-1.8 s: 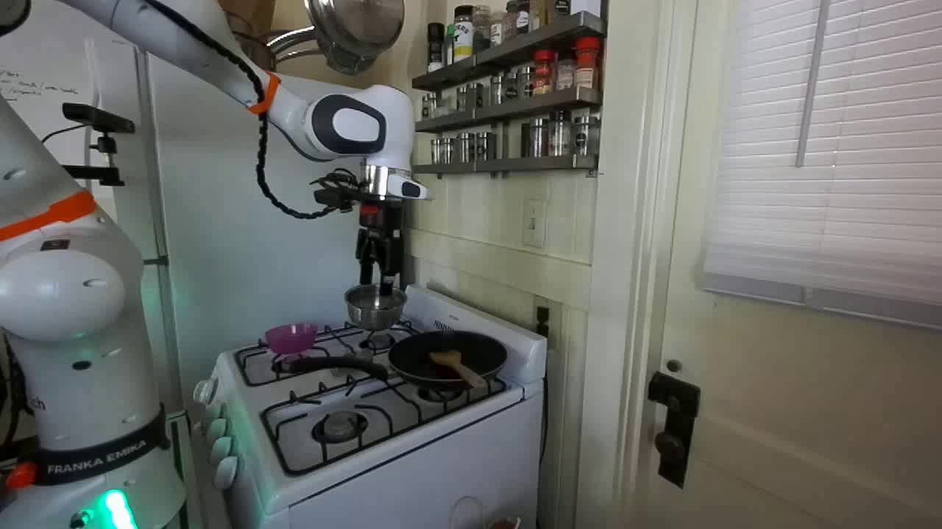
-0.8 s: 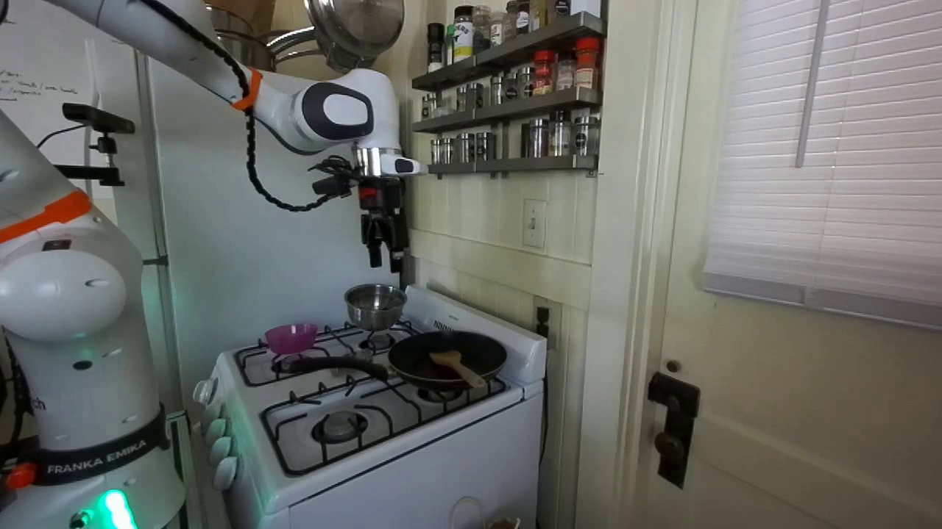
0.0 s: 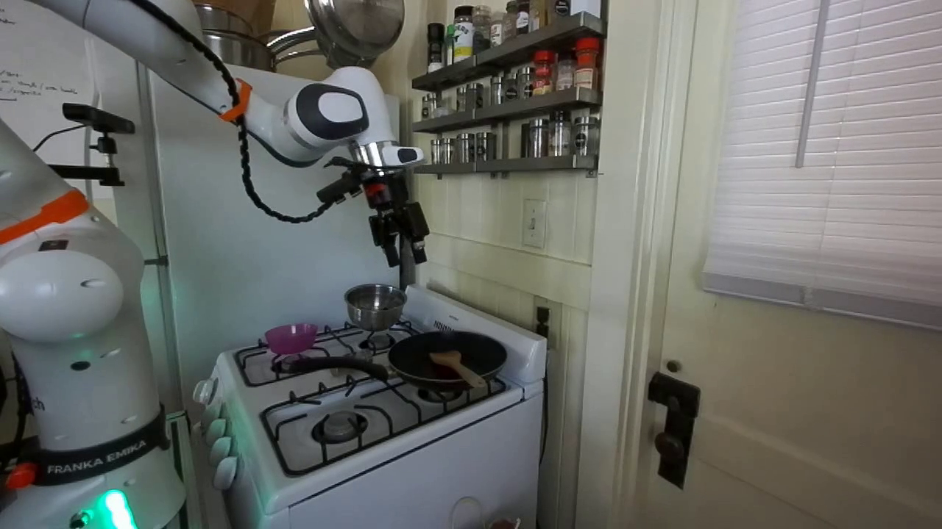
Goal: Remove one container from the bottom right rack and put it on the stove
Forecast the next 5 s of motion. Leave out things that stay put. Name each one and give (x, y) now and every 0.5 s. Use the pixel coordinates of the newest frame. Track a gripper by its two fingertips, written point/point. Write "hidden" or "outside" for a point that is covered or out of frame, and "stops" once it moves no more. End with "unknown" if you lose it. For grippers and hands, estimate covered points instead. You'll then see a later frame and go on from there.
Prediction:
gripper: (421, 262)/(396, 266) (438, 222)/(424, 226) (470, 158)/(457, 168) (483, 126)/(468, 139) (496, 112)/(479, 124) (523, 128)/(499, 135) (541, 127)/(512, 139) (543, 130)/(511, 143) (562, 122)/(528, 136) (565, 119)/(533, 131) (566, 134)/(536, 142)

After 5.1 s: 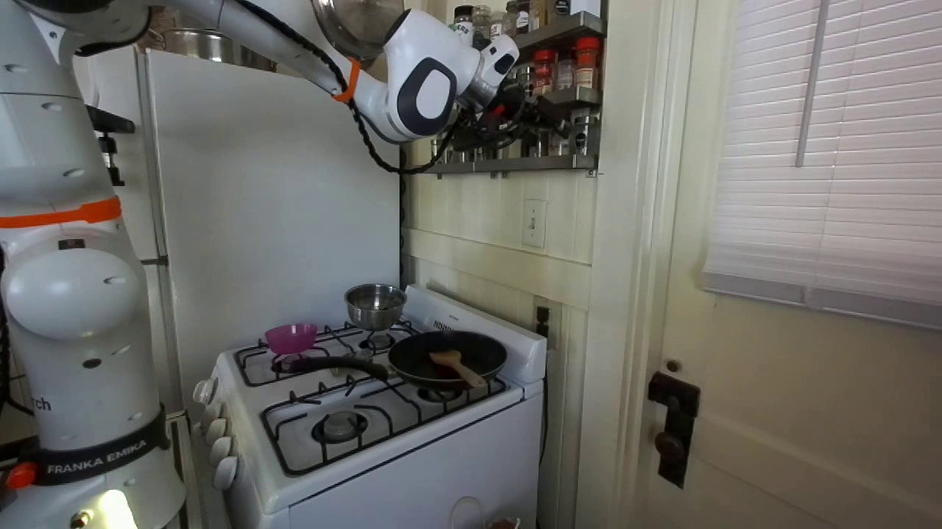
gripper: (566, 135)/(536, 143) (569, 138)/(539, 146) (575, 136)/(545, 144) (572, 140)/(550, 146) (566, 141)/(551, 146) (568, 142)/(553, 146) (572, 141)/(557, 145) (570, 139)/(554, 144) (560, 139)/(546, 145) (563, 134)/(549, 141) (553, 130)/(540, 136)

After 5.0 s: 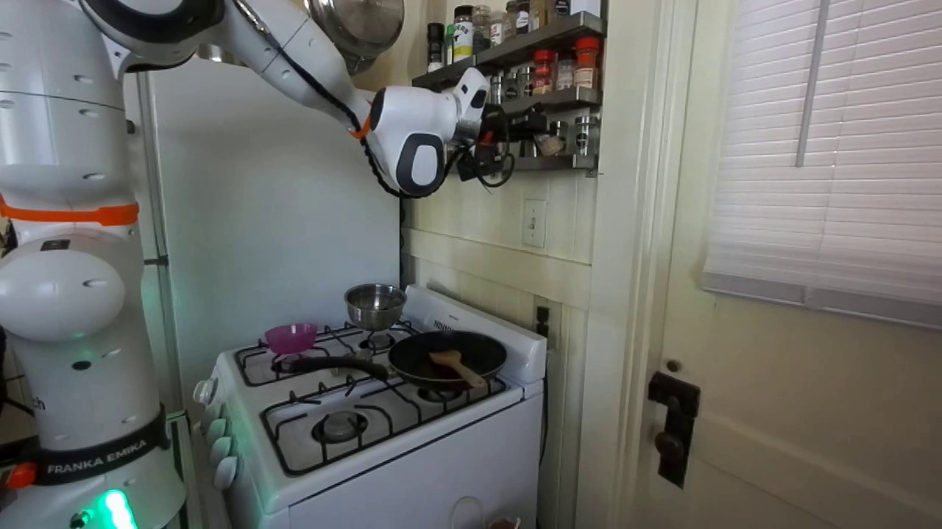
glass spice jar with beige contents: (546, 135) (541, 141) (534, 147) (512, 161) (472, 196) (450, 223) (432, 246) (433, 242) (416, 244) (400, 257) (401, 277)
gripper: (553, 130)/(540, 136) (545, 131)/(534, 137) (544, 140)/(534, 146) (517, 156)/(507, 161) (482, 196)/(470, 198) (455, 225)/(440, 225) (445, 251)/(428, 251) (447, 249)/(430, 249) (427, 246)/(410, 245) (406, 263)/(391, 259) (410, 286)/(397, 280)

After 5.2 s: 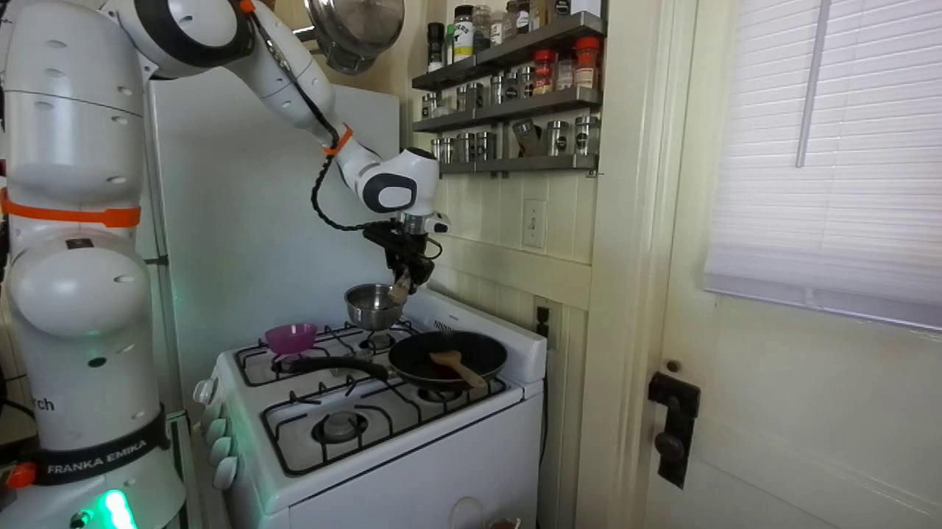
glass spice jar with beige contents: (403, 285) (405, 296) (408, 309) (406, 324) (403, 329) (399, 332) hidden hidden hidden hidden hidden
gripper: (412, 294)/(399, 286) (414, 305)/(402, 297) (414, 318)/(402, 310) (416, 333)/(406, 323) (409, 341)/(399, 330) (402, 344)/(394, 333) (414, 348)/(406, 340) (415, 349)/(407, 342) (420, 346)/(406, 335) (419, 341)/(412, 336) (411, 324)/(405, 321)

